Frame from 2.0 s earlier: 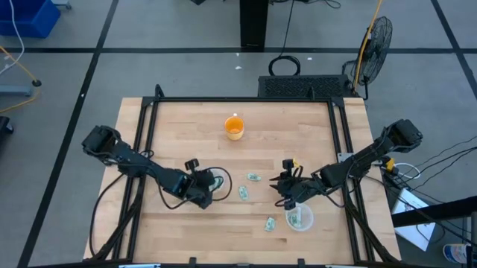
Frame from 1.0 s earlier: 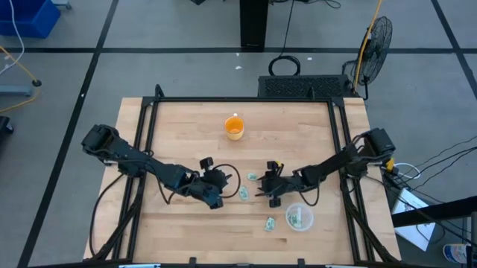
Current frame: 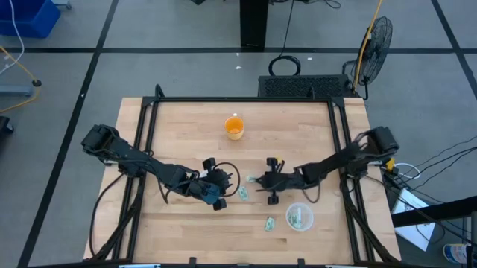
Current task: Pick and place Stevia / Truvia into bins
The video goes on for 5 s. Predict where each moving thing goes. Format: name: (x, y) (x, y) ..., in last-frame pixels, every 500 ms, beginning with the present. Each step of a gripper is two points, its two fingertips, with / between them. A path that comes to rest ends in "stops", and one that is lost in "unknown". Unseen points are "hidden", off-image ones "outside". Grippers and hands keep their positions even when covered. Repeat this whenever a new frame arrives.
green sweetener packet: (253, 179) (279, 202) (299, 214) stops
robot's left gripper: (231, 178)/(232, 183) (230, 178)/(232, 184) (230, 178)/(232, 184) (231, 178)/(232, 184) (236, 182)/(237, 188) (244, 195)/(244, 201) stops
robot's right gripper: (255, 179)/(255, 179) (283, 202)/(283, 202) (304, 221)/(304, 220) (304, 214)/(304, 213) (304, 221)/(303, 216) (293, 204)/(292, 200) (288, 193)/(288, 189) (284, 188)/(284, 183) stops

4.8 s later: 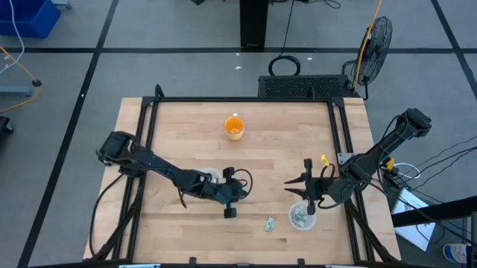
robot's left gripper: (246, 193)/(246, 194) (242, 196)/(242, 203) (241, 194)/(241, 198) (239, 194)/(239, 194) (232, 187)/(232, 188) (208, 184)/(208, 184) (210, 181)/(210, 182) (211, 180)/(213, 185) stops
robot's right gripper: (284, 188)/(284, 183) (284, 188)/(284, 184) (285, 188)/(284, 184) (285, 188)/(284, 184) (285, 188)/(284, 184) (285, 188)/(285, 183) (280, 195)/(280, 188) (278, 201)/(276, 194) (268, 221)/(264, 213) (269, 231)/(264, 224) (270, 231)/(266, 225)

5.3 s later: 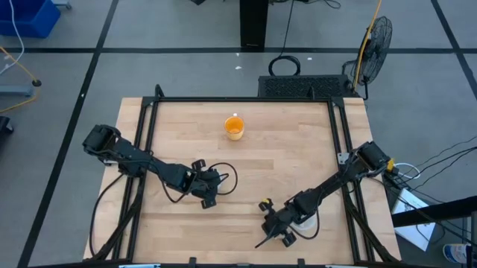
robot's left gripper: (214, 179)/(215, 186) (214, 180)/(216, 186) (219, 181)/(221, 187) (232, 184)/(234, 190) (241, 185)/(243, 191) (242, 185)/(243, 191) (242, 185)/(243, 191) (242, 185)/(243, 191) (242, 183)/(243, 190) (203, 148)/(205, 155) (177, 140)/(177, 146)
robot's right gripper: (268, 228)/(267, 226) (266, 226)/(266, 226) (287, 210)/(287, 210) (298, 211)/(298, 211) (297, 212)/(297, 212) (298, 217)/(297, 213) (296, 221)/(294, 215) (289, 227)/(287, 222) (302, 202)/(300, 197) (319, 189)/(316, 184) (335, 185)/(330, 180)

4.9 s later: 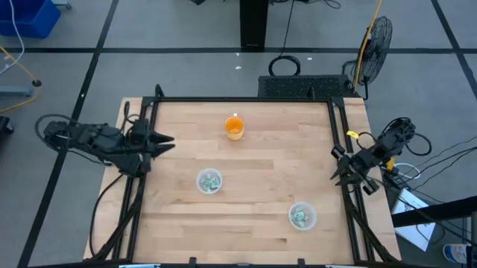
robot's left gripper: (176, 139)/(177, 145) (181, 152)/(181, 157) (182, 159)/(181, 165) (180, 170)/(177, 176) (178, 174)/(174, 181) (179, 172)/(175, 179) stops
robot's right gripper: (335, 185)/(331, 180) (332, 187)/(328, 182) (326, 191)/(322, 186) (314, 199)/(311, 194) stops

